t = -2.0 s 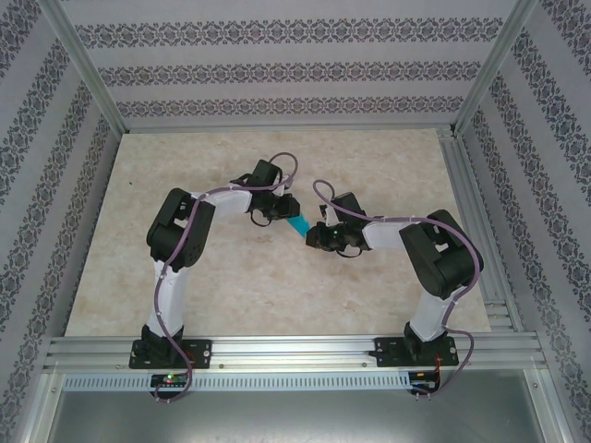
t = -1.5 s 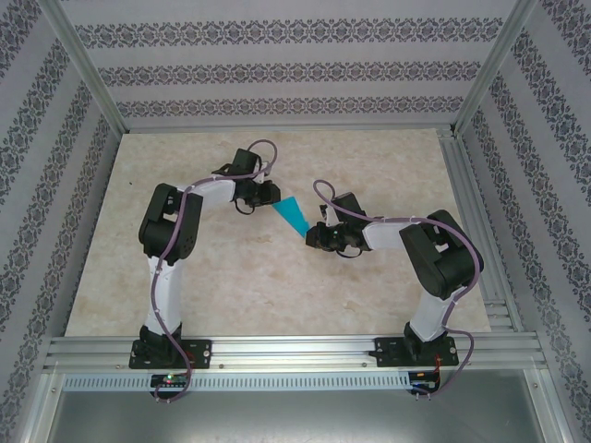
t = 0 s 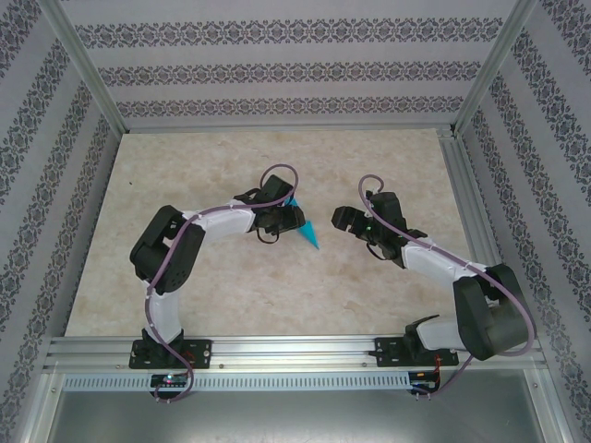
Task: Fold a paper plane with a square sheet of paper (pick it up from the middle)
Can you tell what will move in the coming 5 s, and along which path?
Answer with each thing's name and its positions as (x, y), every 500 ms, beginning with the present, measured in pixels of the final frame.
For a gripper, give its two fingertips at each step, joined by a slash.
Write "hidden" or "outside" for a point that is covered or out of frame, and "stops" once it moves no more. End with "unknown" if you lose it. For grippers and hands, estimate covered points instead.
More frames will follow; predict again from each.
teal folded paper plane: (298, 219) (304, 213) (314, 207) (318, 216) (318, 221) (319, 221) (319, 220) (309, 219) stops
robot's left gripper: (287, 227)/(300, 223) (297, 220)/(298, 219) (315, 210)/(315, 210) (313, 221)/(317, 220) (297, 227)/(302, 226) (297, 227)/(304, 225) (306, 220)/(307, 219) (294, 223)/(294, 223) (293, 224)/(293, 223) stops
robot's right gripper: (336, 216)/(356, 224) (337, 217)/(356, 226) (340, 211)/(358, 220) (335, 219)/(351, 227) (324, 222)/(341, 229) (314, 228)/(333, 233) (315, 227)/(334, 233) (316, 227)/(334, 233) (307, 224)/(321, 226) (307, 229)/(318, 230) (310, 231)/(313, 231)

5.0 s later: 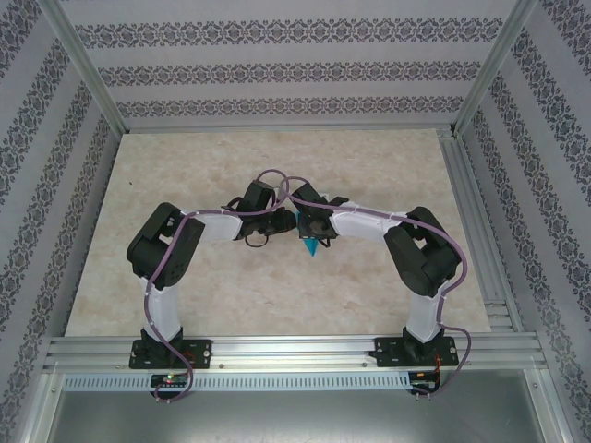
teal folded paper plane: (310, 219) (314, 219) (315, 219) (314, 216) (310, 207) (300, 182) (298, 186) stops
robot's left gripper: (290, 225)/(295, 223) (266, 217)/(274, 213) (261, 220)/(271, 216) (260, 221)/(270, 217) (244, 220)/(263, 212) (217, 223)/(245, 211) (215, 223)/(243, 211) (200, 214)/(230, 201) (166, 202)/(199, 190) (162, 213)/(195, 206) (174, 206)/(206, 206)
robot's right gripper: (310, 231)/(313, 231) (317, 230)/(320, 230) (315, 233)/(321, 233) (313, 233)/(318, 233) (312, 220)/(313, 220) (300, 194)/(302, 194) (299, 198)/(305, 198) (300, 167)/(322, 168) (381, 177)/(416, 186) (419, 201)/(451, 216) (405, 197)/(437, 206)

